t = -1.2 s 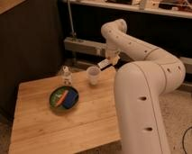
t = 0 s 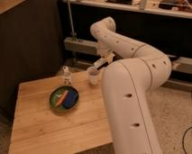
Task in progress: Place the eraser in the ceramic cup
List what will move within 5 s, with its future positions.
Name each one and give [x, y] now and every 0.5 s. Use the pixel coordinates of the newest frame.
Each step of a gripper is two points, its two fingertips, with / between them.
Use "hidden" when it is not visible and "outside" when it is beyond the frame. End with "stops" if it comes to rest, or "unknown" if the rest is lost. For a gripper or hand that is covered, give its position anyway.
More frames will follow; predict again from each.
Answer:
black and white eraser: [101, 63] [99, 64] [96, 67] [97, 67] [99, 66] [101, 65] [101, 66] [100, 66] [99, 67] [98, 67] [97, 67]
robot's right gripper: [105, 60]/[105, 60] [103, 61]/[102, 60] [101, 62]/[101, 61] [102, 62]/[101, 61] [105, 61]/[104, 60] [105, 61]/[104, 61] [104, 63]/[103, 62] [103, 63]/[102, 62] [103, 63]/[102, 62] [102, 63]/[101, 62] [101, 63]/[100, 63]

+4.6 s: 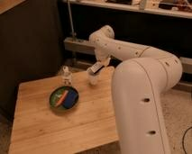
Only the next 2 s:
robot's right gripper: [101, 63]/[100, 63] [101, 63]/[100, 62] [101, 62]/[100, 61] [102, 62]/[100, 61] [105, 66]/[96, 58]

